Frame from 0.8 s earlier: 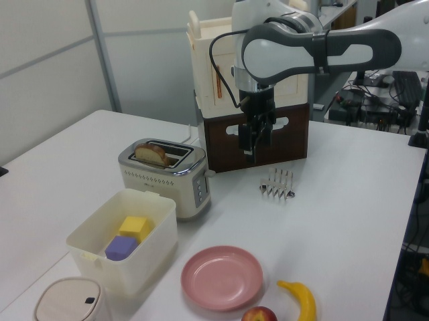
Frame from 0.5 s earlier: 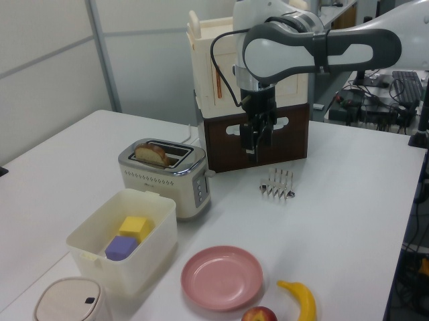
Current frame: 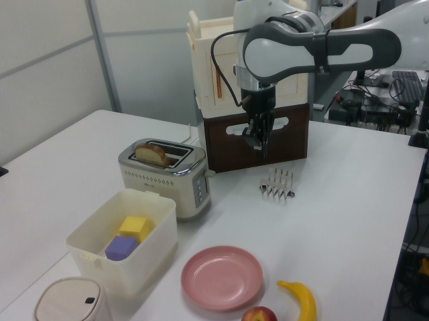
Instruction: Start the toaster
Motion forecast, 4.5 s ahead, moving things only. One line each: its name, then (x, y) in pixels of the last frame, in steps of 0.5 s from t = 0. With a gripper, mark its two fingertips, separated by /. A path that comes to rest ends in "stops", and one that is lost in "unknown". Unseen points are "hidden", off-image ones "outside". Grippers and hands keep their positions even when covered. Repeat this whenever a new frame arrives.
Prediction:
slice of bread: (152, 156) (152, 156) (152, 156) (152, 156) (155, 165) (157, 168) (156, 166) (154, 158) (153, 154) (153, 154)
toaster lever: (210, 173) (210, 173) (210, 173) (210, 174) (211, 185) (212, 191) (211, 188) (210, 178) (210, 173) (210, 173)
gripper: (262, 154)/(260, 157) (246, 153)/(246, 154) (227, 155)/(227, 156) (214, 169)/(214, 169) (211, 182)/(210, 182) (212, 189)/(211, 189) (211, 185)/(211, 186) (217, 165)/(217, 165) (218, 163)/(218, 163) (236, 151)/(233, 154)

